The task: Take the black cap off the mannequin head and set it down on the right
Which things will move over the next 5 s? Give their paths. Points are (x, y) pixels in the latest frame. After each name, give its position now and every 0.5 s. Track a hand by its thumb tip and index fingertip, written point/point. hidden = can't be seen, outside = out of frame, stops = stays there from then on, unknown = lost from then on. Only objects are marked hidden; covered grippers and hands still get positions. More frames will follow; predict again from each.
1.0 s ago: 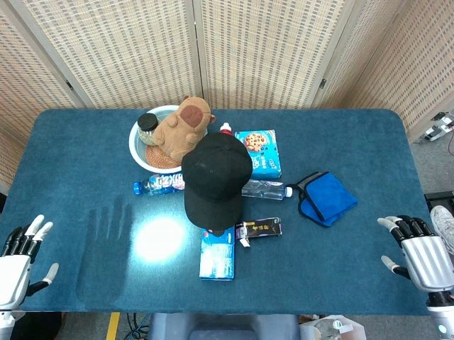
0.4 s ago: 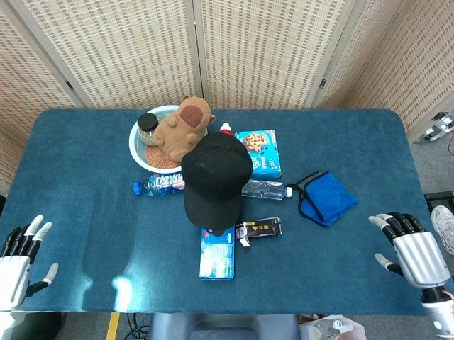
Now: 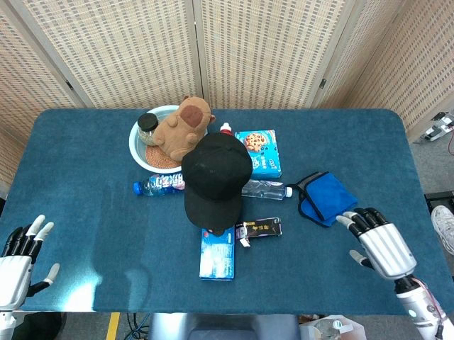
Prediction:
black baseball cap: (216, 181) (216, 181) (216, 181) (216, 181) (216, 181) (214, 179) (213, 175) (215, 173) (216, 166) (215, 154) (213, 141)
right robot hand: (351, 252)/(337, 217) (294, 247)/(271, 219) (262, 240)/(239, 215) (241, 236)/(220, 215) (233, 231)/(213, 214) (226, 225)/(208, 210) (224, 218)/(207, 205) (225, 211)/(211, 201) (227, 196)/(212, 186) (228, 176)/(213, 164) (237, 157)/(221, 144)

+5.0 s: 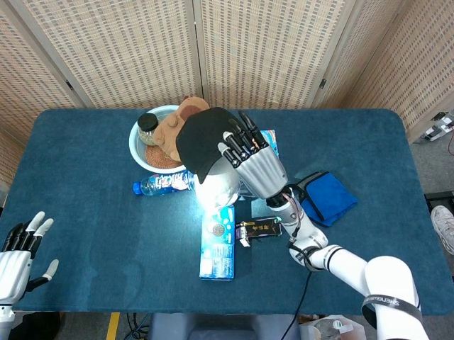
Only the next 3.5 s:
black baseball cap: (212, 142) (222, 129) (270, 130) (301, 143) (303, 154) (300, 167) (297, 177) (299, 180)
right robot hand: (235, 159)/(219, 145) (261, 141)/(248, 124) (309, 135)/(299, 113) (336, 142)/(327, 119) (332, 153)/(326, 132) (326, 167)/(321, 150) (328, 185)/(321, 163) (336, 195)/(326, 158)

